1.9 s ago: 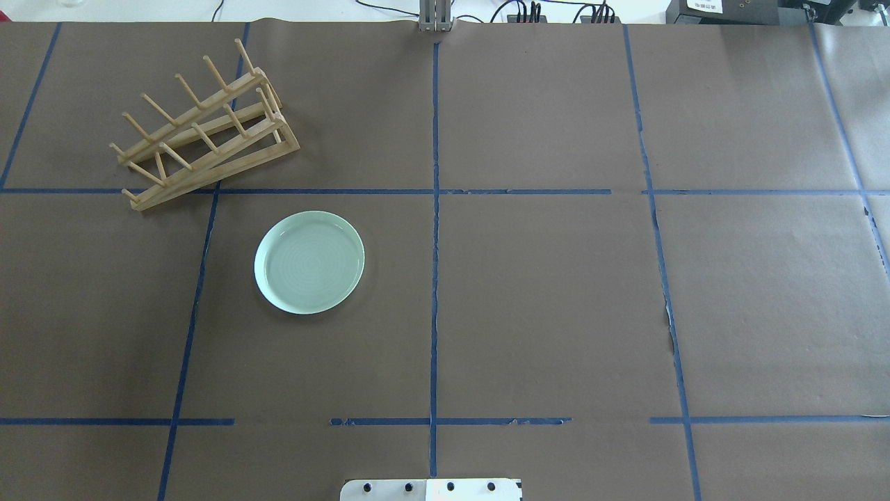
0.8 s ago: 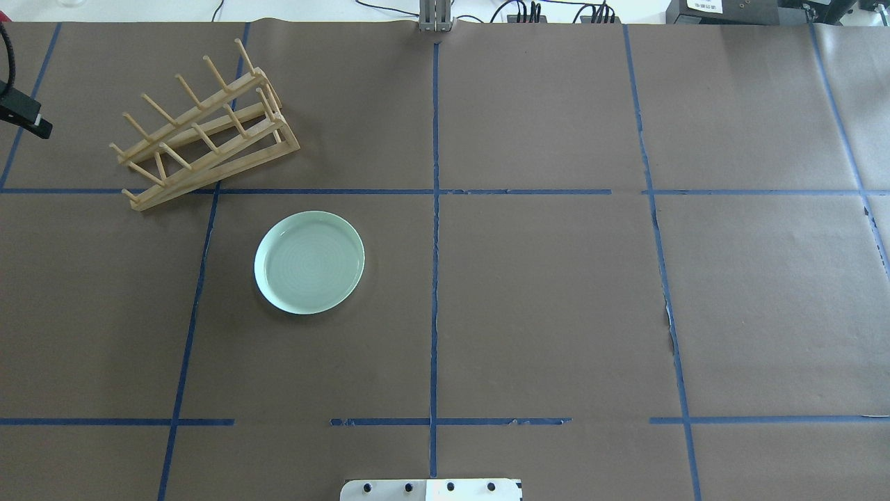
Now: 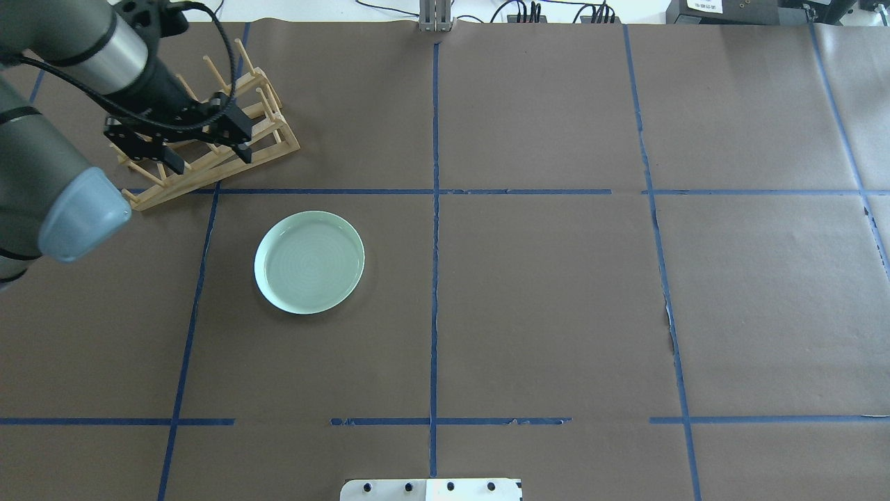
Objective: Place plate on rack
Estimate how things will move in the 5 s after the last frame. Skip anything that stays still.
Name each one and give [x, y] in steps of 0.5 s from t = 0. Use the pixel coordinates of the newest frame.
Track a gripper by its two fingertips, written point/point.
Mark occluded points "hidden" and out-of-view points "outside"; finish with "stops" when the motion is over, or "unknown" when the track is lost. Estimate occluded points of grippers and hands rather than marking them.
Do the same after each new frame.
pale green plate: [310, 262] [310, 262] [310, 262] [310, 262] [310, 262] [310, 262] [308, 262] [305, 261] [294, 252] [266, 232] [184, 169]
robot's left gripper: [207, 178]/[269, 168] [290, 214]/[348, 204] [328, 251]/[380, 241] [331, 255]/[379, 246] [337, 254]/[369, 248] [342, 254]/[364, 249] [344, 253]/[363, 250] [349, 253]/[360, 250] [353, 246]/[354, 245] [320, 217]/[321, 217] [240, 142]/[241, 142]

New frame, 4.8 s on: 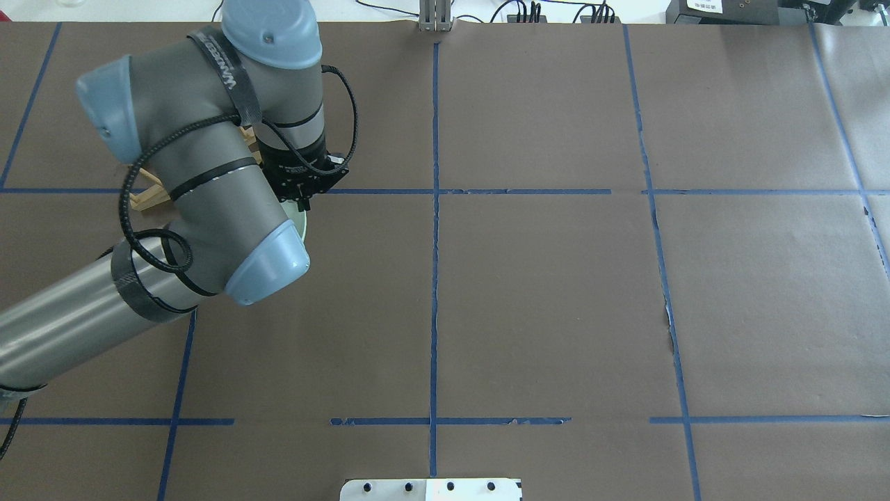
pale green plate: [245, 217] [113, 114] [3, 30] [3, 50] [3, 62] [5, 64] [13, 64] [35, 77] [67, 82] [107, 60] [146, 38]
robot's left gripper: [283, 189]/[284, 189] [162, 54]/[164, 54] outside outside outside outside outside outside [24, 50]/[24, 49] [41, 2]/[41, 1] outside

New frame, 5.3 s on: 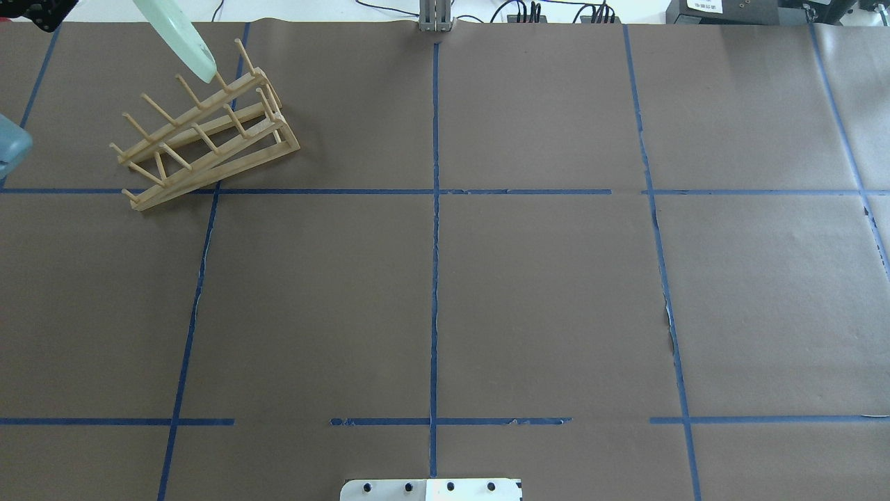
pale green plate: [171, 24] [188, 18] [203, 24] [209, 30] [212, 40] [215, 51] [218, 63] [219, 65] [220, 68] [233, 74] [238, 72]
robot's left gripper: outside outside outside outside [182, 0]/outside [194, 19]/[193, 18] [197, 31]/[197, 30] [197, 35]/[197, 34] [197, 37]/[197, 35] [194, 50]/[191, 19] [186, 55]/[181, 9]

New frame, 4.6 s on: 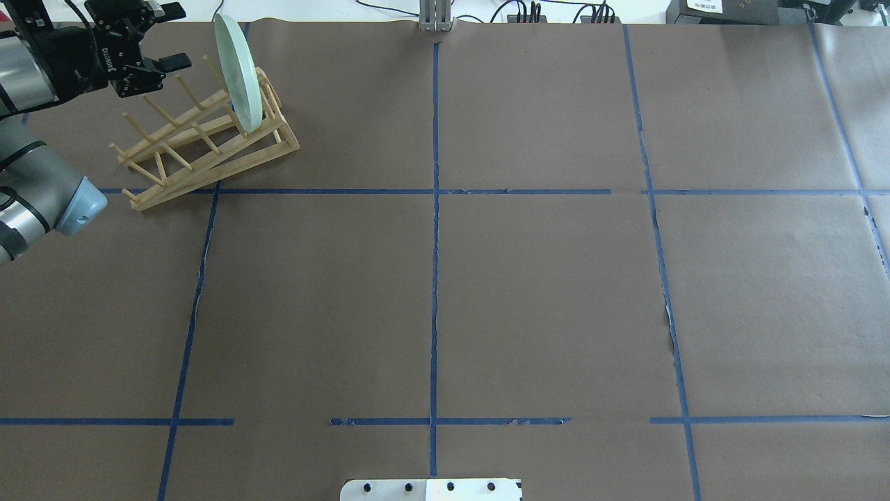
robot's left gripper: [191, 55]/[186, 13] [184, 55]/[179, 9] [151, 46]/[161, 11] [57, 35]/[87, 17] outside/[16, 77] outside outside outside outside outside outside

